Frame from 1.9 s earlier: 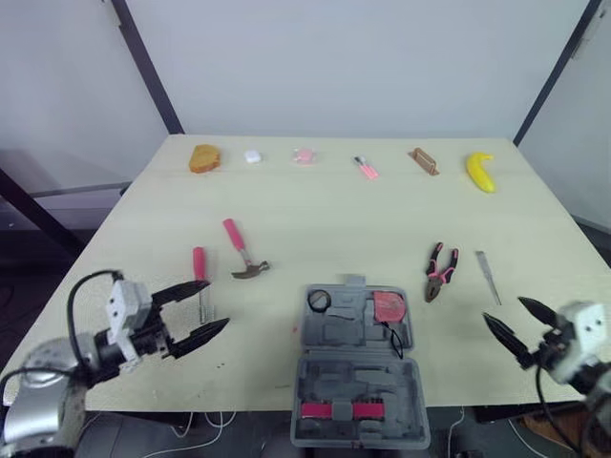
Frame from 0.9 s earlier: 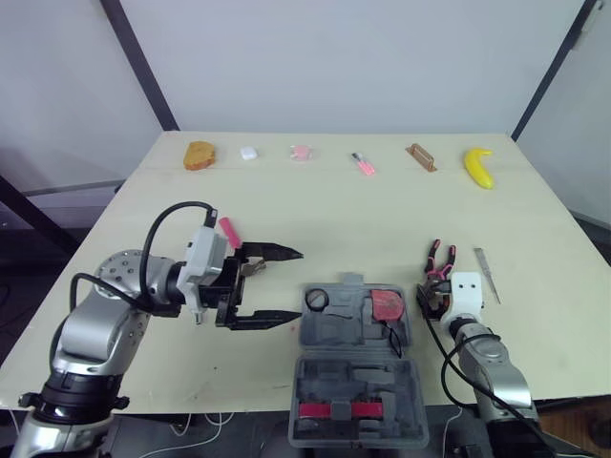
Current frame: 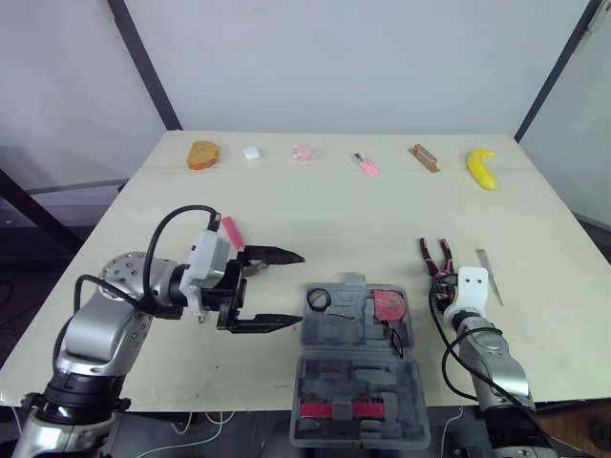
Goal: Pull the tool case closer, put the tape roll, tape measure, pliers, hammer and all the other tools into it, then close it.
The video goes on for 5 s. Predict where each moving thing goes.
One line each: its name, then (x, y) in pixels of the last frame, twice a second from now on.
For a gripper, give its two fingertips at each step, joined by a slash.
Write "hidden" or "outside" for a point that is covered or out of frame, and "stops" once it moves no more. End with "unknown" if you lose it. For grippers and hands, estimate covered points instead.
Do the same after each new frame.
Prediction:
pink and black pliers: (439, 267) (442, 268) (406, 277) (368, 315) (351, 329) (341, 329) stops
left gripper: (306, 260)/(305, 318) (303, 262)/(302, 319) (290, 269)/(289, 323) (271, 294)/(266, 349) (260, 299)/(255, 353) (259, 297)/(255, 351) (262, 296)/(257, 351) (264, 295)/(260, 350) (264, 291)/(262, 344) (262, 285)/(263, 335) (260, 279)/(265, 325)
right gripper: (437, 285)/(447, 283) (444, 286)/(453, 283) (419, 292)/(425, 284) (386, 323)/(388, 314) (370, 333)/(371, 324) (361, 334)/(362, 325) (359, 354)/(366, 313) (349, 338)/(351, 323) (351, 322)/(351, 318) (360, 307)/(360, 303) (370, 291)/(370, 288)

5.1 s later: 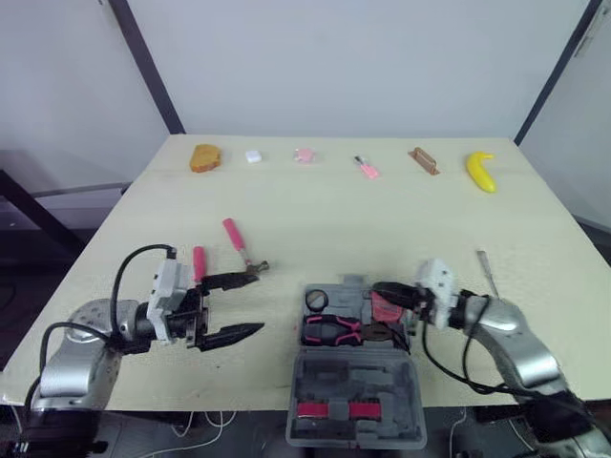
pink and black pliers: (343, 332) (343, 331) (343, 330) (343, 330) (343, 331) (344, 331) (344, 330) (343, 330) (343, 326) (344, 318) (345, 310)
gray tool case: (356, 365) (355, 365) (356, 364) (356, 365) (356, 365) (357, 365) (357, 364) (356, 364) (356, 359) (356, 350) (357, 340)
left gripper: (260, 278)/(265, 323) (168, 301)/(193, 325) (130, 332)/(162, 347) (171, 325)/(197, 348) (252, 325)/(261, 355) (274, 349)/(275, 356) (280, 360)/(280, 362) (290, 359)/(290, 362) (299, 350)/(299, 353) (305, 339)/(305, 341) (310, 328)/(310, 330)
right gripper: (372, 288)/(372, 285) (504, 315)/(517, 309) (537, 343)/(572, 331) (512, 342)/(541, 322) (448, 355)/(461, 324) (424, 351)/(426, 341) (412, 352)/(412, 350) (405, 353)/(405, 351) (402, 348)/(402, 346) (402, 338)/(402, 337) (401, 329)/(401, 327)

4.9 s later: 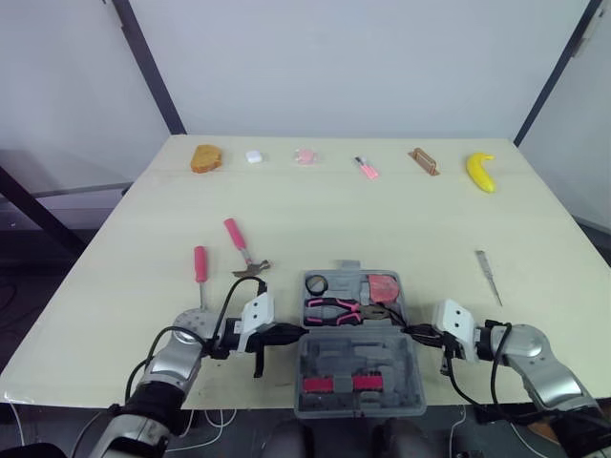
pink and black pliers: (345, 312) (346, 302) (347, 298) (348, 295) stops
gray tool case: (357, 343) (358, 330) (359, 325) (359, 323) stops
left gripper: (309, 330)/(309, 332) (311, 318)/(311, 320) (314, 314)/(314, 316) (315, 311)/(315, 312) stops
right gripper: (401, 331)/(401, 329) (400, 321)/(400, 319) (401, 316)/(401, 314) (402, 314)/(402, 312) stops

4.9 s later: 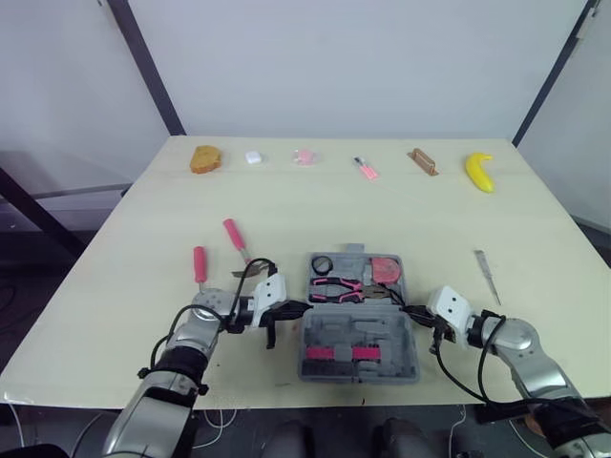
left gripper: (313, 306)/(313, 308) (310, 309)/(310, 311) (308, 310)/(308, 312) (308, 309)/(308, 311) (309, 308)/(309, 310) (309, 307)/(309, 309) (309, 307)/(309, 309) (308, 306)/(308, 308) (303, 307)/(303, 309) (256, 287)/(257, 289) (154, 307)/(178, 310)
right gripper: (400, 309)/(400, 307) (398, 316)/(398, 314) (395, 311)/(395, 310) (395, 306)/(395, 304) (396, 302)/(396, 300) (395, 304)/(395, 302) (395, 305)/(395, 303) (398, 306)/(398, 304) (410, 307)/(410, 305) (457, 303)/(458, 301) (534, 323)/(558, 321)

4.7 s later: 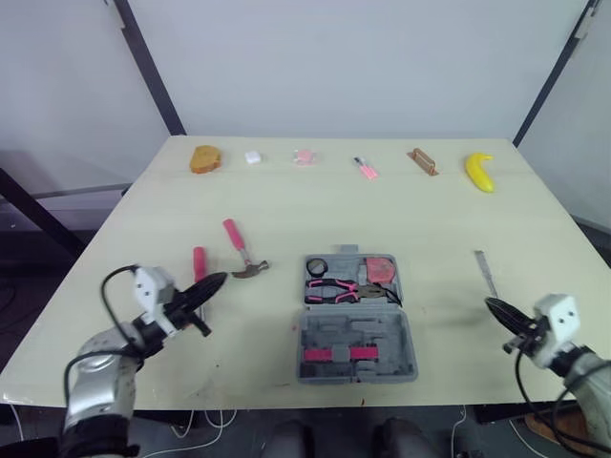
clear voltage tester screwdriver: (487, 275) (487, 276) (487, 275) (487, 275) (486, 274) (485, 273) (479, 265) (437, 276) (372, 304) (352, 314) (343, 319)
left gripper: (226, 273)/(227, 275) (105, 329)/(145, 333) (145, 303)/(179, 318) (184, 278)/(213, 302) (257, 261)/(269, 304) (284, 260)/(288, 309) (282, 261)/(286, 312) (272, 272)/(271, 325) (257, 289)/(251, 343) (255, 294)/(249, 347) (257, 296)/(252, 349)
right gripper: (484, 300)/(486, 298) (568, 339)/(606, 337) (536, 312)/(572, 308) (503, 286)/(538, 279) (475, 275)/(509, 269) (473, 274)/(498, 270) (475, 267)/(482, 263) (434, 279)/(439, 274) (371, 307)/(372, 302) (352, 316)/(352, 311) (343, 321)/(344, 315)

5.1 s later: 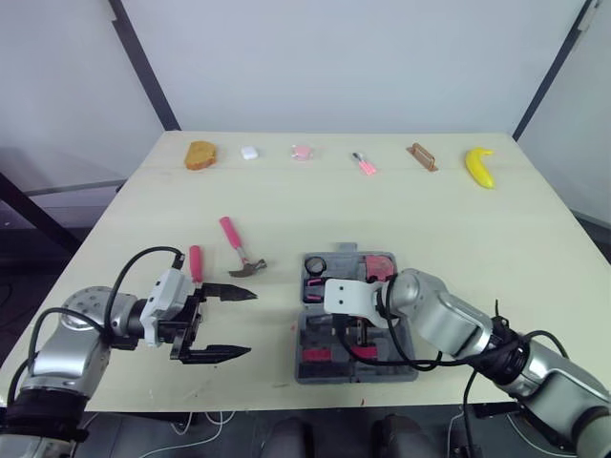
left gripper: (258, 297)/(252, 349) (257, 297)/(251, 349) (256, 297)/(251, 349) (258, 299)/(254, 351) (260, 302)/(256, 353) (260, 302)/(256, 353) (213, 294)/(226, 328) (155, 295)/(188, 309) (123, 324)/(161, 332) (122, 326)/(161, 332) (181, 270)/(219, 270)
right gripper: (342, 323)/(342, 316) (340, 324)/(341, 313) (339, 324)/(340, 311) (338, 321)/(339, 313) (337, 318)/(337, 314) (336, 316)/(336, 313) (412, 301)/(413, 298) (501, 302)/(514, 296) (537, 337)/(573, 326) (540, 339)/(573, 326) (473, 323)/(494, 294)

